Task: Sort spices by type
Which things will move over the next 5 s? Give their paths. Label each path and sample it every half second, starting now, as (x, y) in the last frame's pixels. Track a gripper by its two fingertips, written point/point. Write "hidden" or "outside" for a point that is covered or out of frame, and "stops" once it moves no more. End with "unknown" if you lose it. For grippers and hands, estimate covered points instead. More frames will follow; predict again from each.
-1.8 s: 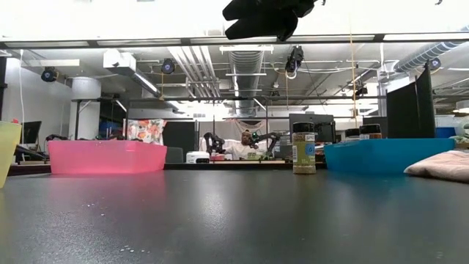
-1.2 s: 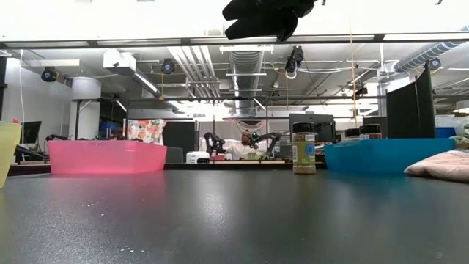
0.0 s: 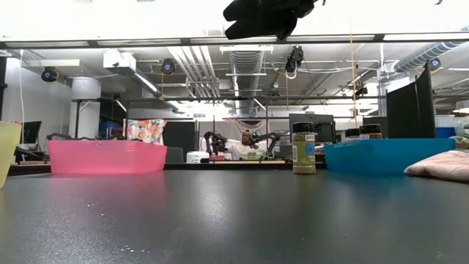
right gripper: (224, 15)/(226, 34) (224, 15)/(226, 34) (224, 15)/(226, 35) (226, 20)/(228, 38) (226, 21)/(228, 38) (226, 21)/(228, 38) (226, 20)/(228, 38) (226, 20)/(228, 38) (226, 20)/(228, 39) (229, 27)/(232, 44) (240, 52)/(248, 63)

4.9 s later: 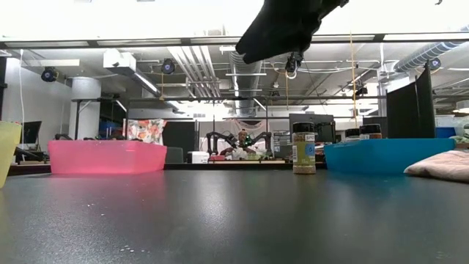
small clear jar of brown spice: hidden hidden hidden hidden hidden hidden hidden (416, 82) (324, 69) (230, 57) (208, 46)
left gripper: outside (38, 4)/(41, 0) outside outside outside outside outside outside (184, 26)/(188, 21) (184, 43)/(190, 37) (194, 62)/(194, 52)
right gripper: (237, 51)/(244, 61) (256, 60)/(263, 69) (391, 69)/(396, 68) outside outside outside outside (412, 85)/(435, 87) (316, 71)/(336, 80) (223, 58)/(241, 71) (201, 49)/(219, 63)

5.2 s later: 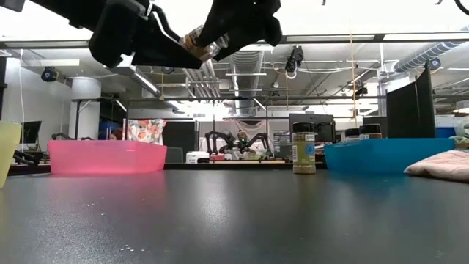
small clear jar of brown spice: (205, 43) (210, 43) (211, 40) hidden hidden hidden hidden hidden (237, 22) (240, 26) (244, 30)
left gripper: (199, 67)/(195, 56) (203, 59)/(199, 49) (206, 56)/(203, 44) outside outside outside outside outside (208, 11)/(208, 7) (215, 16)/(221, 5) (225, 23)/(239, 4)
right gripper: (198, 46)/(216, 60) (201, 48)/(219, 62) (201, 46)/(218, 61) outside outside outside outside outside (220, 29)/(233, 18) (223, 33)/(235, 21) (227, 38)/(238, 27)

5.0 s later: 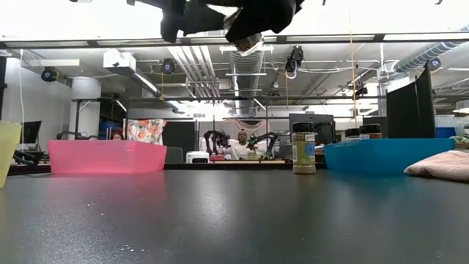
small clear jar of brown spice: (244, 31) (247, 34) (245, 33) (238, 37) (201, 55) (164, 74) (130, 99) (122, 116) (121, 131) (121, 143) (121, 150)
left gripper: (226, 23)/(240, 4) (233, 35)/(251, 14) (235, 41)/(252, 17) (229, 45)/(244, 23) (194, 61)/(210, 47) (158, 76)/(176, 70) (120, 98)/(141, 97) (112, 114)/(133, 115) (111, 128)/(132, 130) (110, 140)/(131, 142) (110, 147)/(131, 148)
right gripper: (227, 39)/(238, 27) (232, 44)/(242, 30) (230, 43)/(241, 30) (233, 45)/(243, 32) (245, 49)/(253, 42) (257, 53)/(262, 51) (259, 76)/(264, 75) (260, 86)/(265, 85) (261, 92)/(266, 92) (262, 95)/(266, 95) (262, 97)/(266, 97)

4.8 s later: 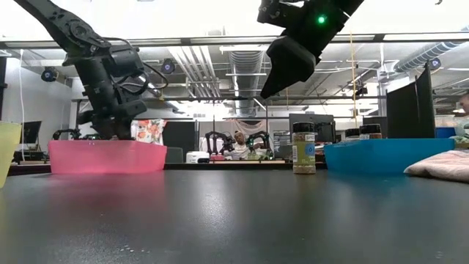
spice bottle with green and blue label: (304, 148) (304, 148) (304, 148) (304, 148) (304, 148) (304, 148) (304, 148) (304, 148) (304, 148) (304, 143) (326, 99)
left gripper: (110, 147)/(130, 148) (109, 148)/(131, 149) (108, 149)/(132, 150) (108, 150)/(133, 150) (115, 112)/(135, 109) (133, 67)/(142, 60) (125, 49)/(131, 38) (124, 45)/(130, 34) (124, 45)/(129, 34) (124, 48)/(130, 37) (124, 50)/(132, 39)
right gripper: (262, 97)/(266, 97) (261, 98)/(266, 98) (261, 99)/(266, 100) (261, 100)/(265, 101) (258, 95)/(265, 97) (254, 79)/(271, 84) (281, 95)/(301, 101) (288, 118)/(310, 119) (295, 147)/(314, 142) (297, 147)/(315, 141) (318, 101)/(338, 98)

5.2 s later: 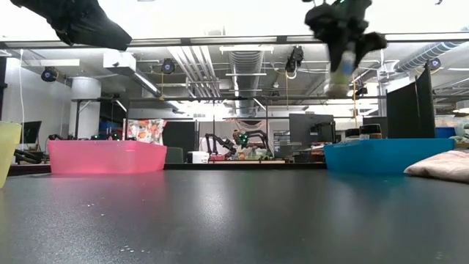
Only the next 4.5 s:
spice bottle with green and blue label: (341, 70) (374, 79) (401, 92) (405, 120) (402, 140) (402, 145) stops
right gripper: (333, 72)/(353, 70) (367, 85)/(386, 80) (395, 101)/(413, 93) (399, 126)/(416, 121) (396, 142)/(415, 137) (396, 147)/(415, 142) (383, 126)/(402, 124) (367, 99)/(384, 102) (351, 72)/(367, 79) (336, 12)/(342, 9)

